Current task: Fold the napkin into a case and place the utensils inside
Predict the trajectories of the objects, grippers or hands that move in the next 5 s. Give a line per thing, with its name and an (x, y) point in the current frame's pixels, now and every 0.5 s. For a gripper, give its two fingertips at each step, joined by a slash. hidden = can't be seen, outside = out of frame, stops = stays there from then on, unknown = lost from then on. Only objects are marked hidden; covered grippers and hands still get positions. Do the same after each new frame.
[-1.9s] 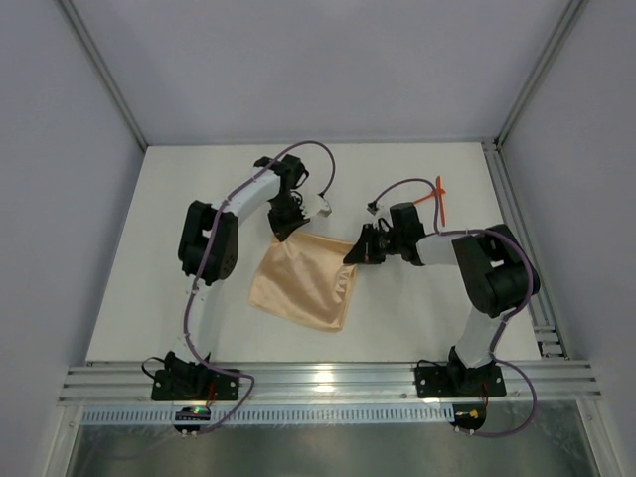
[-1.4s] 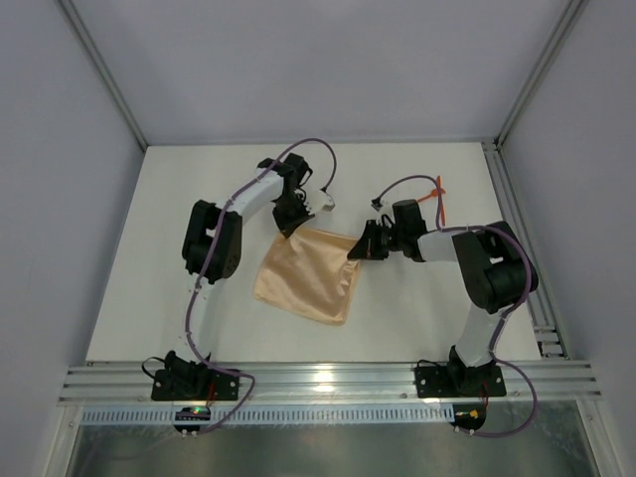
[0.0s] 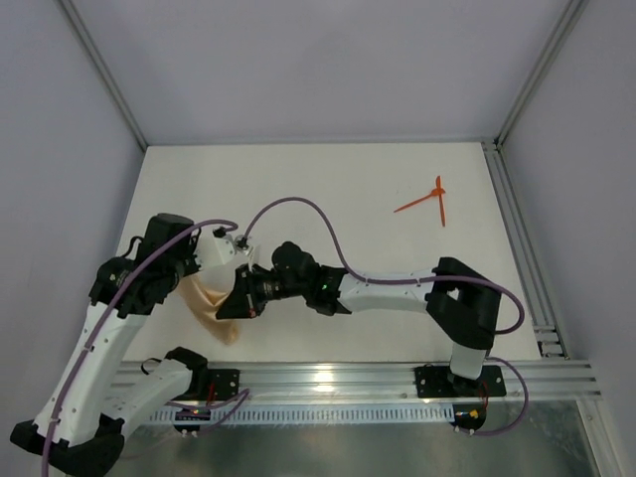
peach cloth napkin: (208, 303) (231, 297) (257, 290) (276, 284) (285, 279) (288, 275) (288, 273) (288, 275) (290, 278) stops
robot's left gripper: (164, 252)/(164, 252) (204, 241)/(204, 242) (255, 236)/(255, 236) (277, 237)/(277, 239) (284, 226)/(284, 233) (292, 205)/(296, 230) (269, 194)/(283, 216) (224, 256)/(236, 268) (240, 244)/(251, 255) (267, 264)/(271, 274) (260, 316)/(264, 326)
robot's right gripper: (218, 315)/(218, 315) (253, 302)/(253, 302) (299, 288)/(299, 288) (319, 287)/(320, 287) (327, 281)/(334, 283) (345, 274)/(356, 276) (338, 254)/(352, 252) (338, 268)/(344, 267) (346, 292)/(351, 292) (344, 273)/(346, 273) (333, 300)/(333, 300)

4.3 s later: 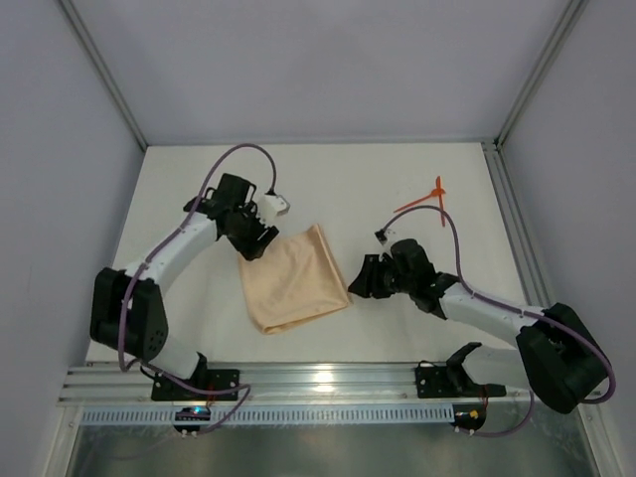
peach cloth napkin: (293, 281) (293, 281) (293, 283) (296, 285) (296, 285) (296, 285) (297, 287) (294, 295) (294, 295) (293, 298) (291, 304)
robot's left gripper: (251, 242)/(262, 256) (258, 310)/(262, 320) (259, 323)/(261, 334) (258, 317)/(260, 338) (223, 249)/(243, 264) (232, 259)/(246, 264) (246, 247)/(257, 253) (246, 247)/(262, 258) (269, 284)/(278, 302) (270, 294)/(278, 311) (268, 287)/(277, 305)
robot's right gripper: (349, 288)/(358, 287) (330, 291)/(330, 291) (337, 306)/(337, 306) (341, 308)/(345, 308) (324, 228)/(340, 227) (318, 243)/(333, 243) (333, 248)/(335, 248) (335, 260)/(342, 262) (332, 251)/(341, 254) (334, 255)/(335, 255) (339, 267)/(339, 267)

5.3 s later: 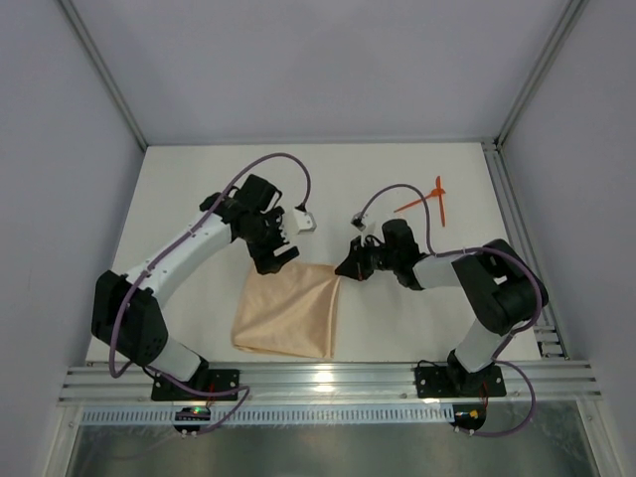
peach cloth napkin: (288, 309) (287, 309) (284, 312) (287, 308) (292, 296) (295, 284) (295, 282) (297, 281) (299, 286) stops
robot's left gripper: (269, 246)/(278, 272) (310, 253)/(305, 279) (327, 268)/(320, 287) (320, 288)/(319, 290) (319, 269)/(319, 269) (315, 257)/(315, 257) (315, 251)/(315, 251) (314, 252)/(314, 252) (308, 252)/(308, 252) (305, 248)/(306, 248) (306, 247)/(306, 248)
robot's right gripper: (336, 270)/(336, 270) (337, 272)/(337, 272) (333, 277)/(333, 277) (335, 277)/(335, 277) (332, 273)/(341, 256) (345, 261)/(349, 257) (321, 274)/(322, 274) (327, 271)/(327, 271) (330, 268)/(330, 268) (319, 255)/(319, 255) (325, 251)/(325, 251)

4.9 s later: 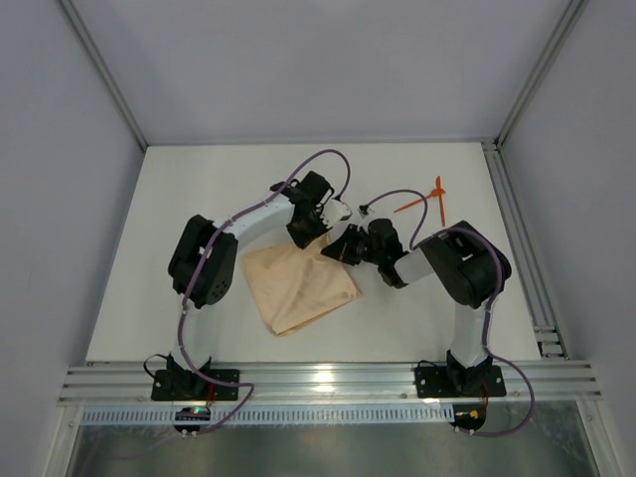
peach cloth napkin: (300, 286) (302, 287) (302, 291) (301, 296) (302, 300) (302, 303) (302, 306) (303, 308) (307, 305) (310, 301) (313, 300)
robot's left gripper: (305, 247)/(305, 248) (309, 253)/(309, 253) (302, 263)/(302, 264) (305, 260)/(305, 260) (305, 274)/(305, 274) (305, 274)/(305, 274) (306, 272)/(306, 278) (310, 280)/(310, 299) (236, 277)/(246, 301) (250, 283)/(258, 307) (259, 285)/(260, 288)
robot's right gripper: (322, 251)/(322, 251) (325, 249)/(325, 249) (342, 244)/(344, 245) (360, 223)/(364, 225) (327, 229)/(330, 227) (309, 254)/(309, 254) (318, 268)/(318, 268) (318, 265)/(318, 265) stops

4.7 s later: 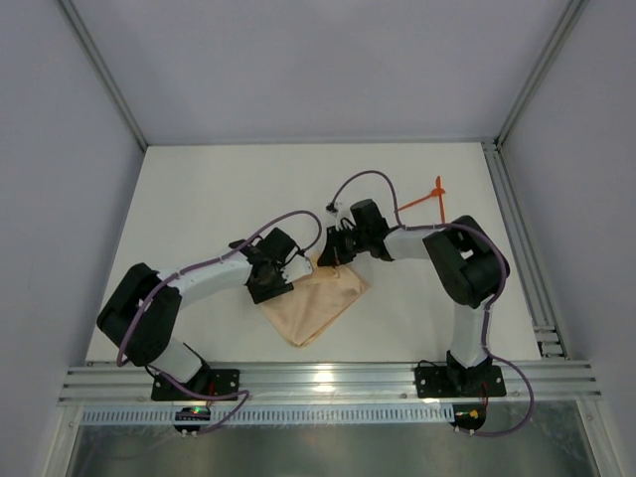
peach cloth napkin: (312, 300) (313, 299) (318, 300) (322, 298) (322, 299) (322, 299) (325, 297) (328, 296) stops
robot's left gripper: (254, 279)/(260, 297) (260, 285)/(260, 285) (266, 283)/(266, 283) (269, 283)/(269, 283) (271, 282)/(271, 282) (270, 287)/(270, 287) (285, 293)/(285, 294) (290, 309)/(289, 315) (303, 319)/(302, 338) (280, 302)/(283, 312) (285, 300)/(288, 311)
robot's right gripper: (320, 264)/(320, 264) (325, 261)/(327, 261) (335, 250)/(344, 248) (339, 270)/(349, 269) (345, 275)/(346, 274) (344, 269)/(344, 269) (349, 260)/(349, 260) stops

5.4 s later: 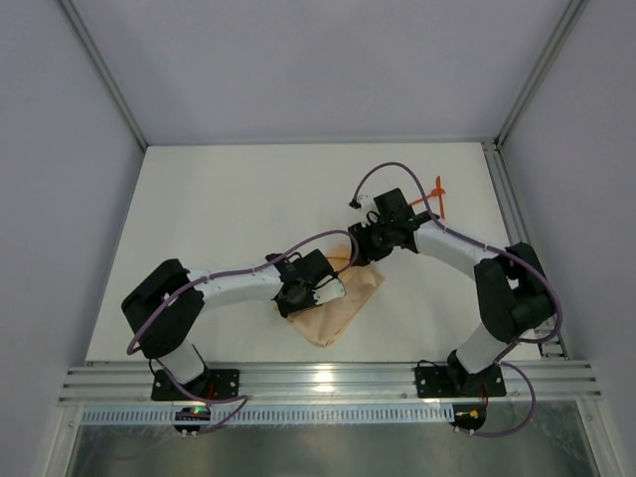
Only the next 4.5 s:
robot's left gripper: (286, 304)/(288, 311) (287, 304)/(289, 311) (287, 305)/(289, 311) (291, 308)/(294, 320) (301, 285)/(303, 303) (315, 289)/(320, 304) (315, 289)/(320, 304) (315, 289)/(320, 304) (339, 298)/(339, 319) (338, 317)/(338, 334)
robot's right gripper: (351, 263)/(363, 258) (344, 248)/(352, 244) (354, 268)/(354, 268) (355, 265)/(355, 265) (354, 262)/(354, 262) (352, 263)/(360, 261) (355, 267)/(363, 265) (361, 268)/(362, 268) (360, 266)/(360, 266) (358, 264)/(358, 264)

